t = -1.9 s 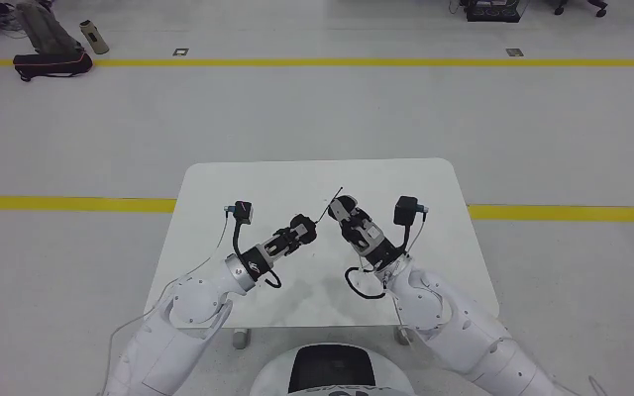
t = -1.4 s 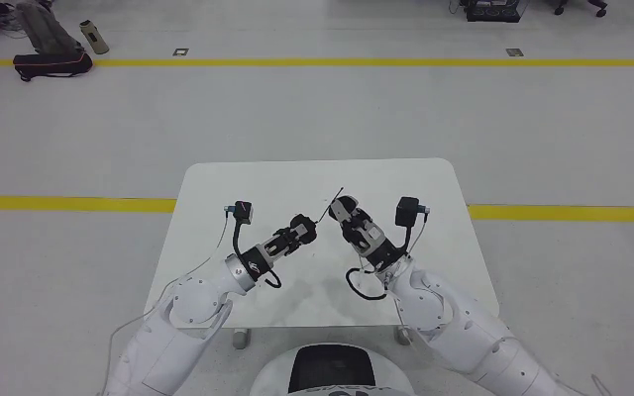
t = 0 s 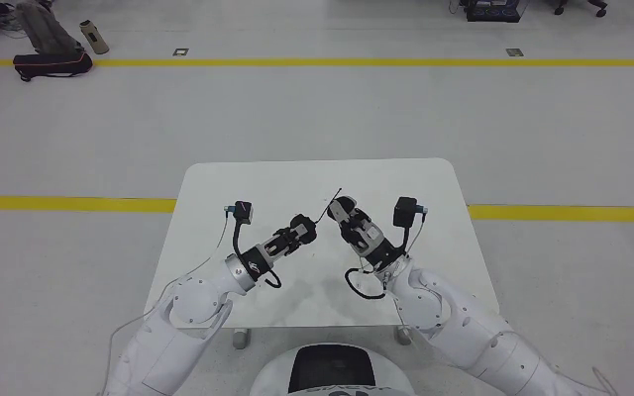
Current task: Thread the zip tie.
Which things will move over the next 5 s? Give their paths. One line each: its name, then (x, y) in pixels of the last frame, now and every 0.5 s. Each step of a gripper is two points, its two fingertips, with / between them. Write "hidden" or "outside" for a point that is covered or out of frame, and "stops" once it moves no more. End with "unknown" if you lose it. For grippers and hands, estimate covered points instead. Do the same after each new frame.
black zip tie: (329, 205) (327, 204) (325, 205) (322, 208) (325, 212) (327, 213) (337, 209) (344, 206) (342, 209) (338, 214) (332, 216)
robot's right gripper: (331, 201)/(331, 201) (330, 201)/(330, 201) (328, 202)/(328, 202) (323, 206)/(324, 206) (326, 210)/(326, 209) (329, 210)/(329, 209) (332, 206)/(332, 206) (346, 207)/(346, 207) (345, 206)/(345, 206) (340, 214)/(341, 214) (339, 214)/(340, 213)

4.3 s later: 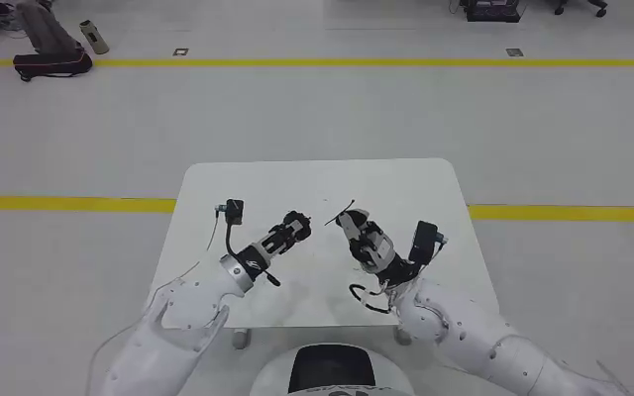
black zip tie: (340, 213) (334, 215) (329, 217) (324, 217) stops
robot's right gripper: (341, 213)/(342, 212) (339, 214)/(340, 213) (332, 216)/(332, 215) (325, 216)/(326, 216) stops

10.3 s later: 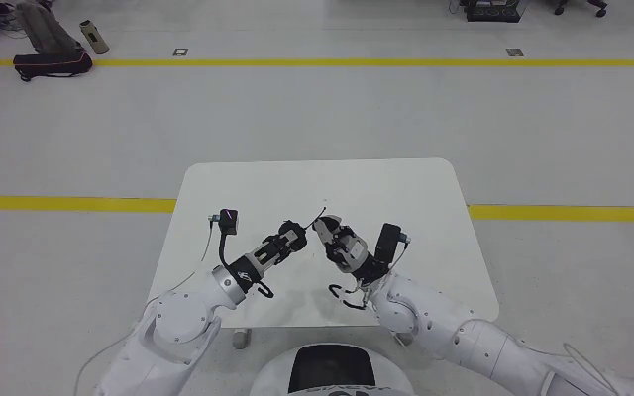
black zip tie: (313, 222) (316, 220) (319, 221) (331, 219) (337, 211) (338, 200) (339, 189) (344, 186) (349, 185) (355, 184) (351, 174)
black zip tie: (290, 238) (290, 238) (290, 238) (302, 237) (308, 229) (311, 219) (313, 210) (319, 207) (327, 207) (334, 206) (333, 198)
robot's left gripper: (302, 228)/(302, 228) (302, 228)/(302, 228) (302, 228)/(302, 228) (314, 227)/(314, 227) (321, 217)/(321, 217) (319, 205)/(319, 205) (325, 198)/(325, 198) (323, 196)/(323, 196) (332, 201)/(332, 200) (347, 202)/(347, 201) (345, 191)/(344, 190)
robot's right gripper: (316, 219)/(316, 219) (317, 221)/(321, 214) (326, 247)/(351, 205) (353, 231)/(369, 210) (366, 213)/(374, 208) (375, 196)/(378, 200) (410, 188)/(381, 216) (417, 204)/(374, 238) (427, 197)/(375, 236) (428, 183)/(372, 225) (412, 175)/(358, 218)

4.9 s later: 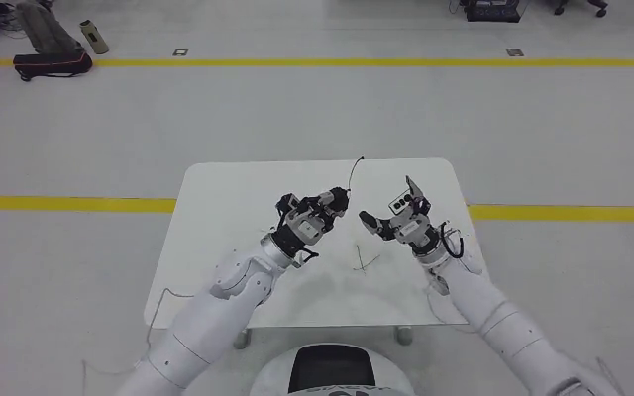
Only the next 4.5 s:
robot's right gripper: (412, 175)/(358, 218) (407, 169)/(350, 210) (389, 169)/(350, 197) (374, 174)/(342, 199) (366, 176)/(344, 193) (357, 180)/(348, 188) (352, 185)/(352, 185) (356, 187)/(355, 188) (358, 189)/(358, 190) (361, 190)/(360, 191)

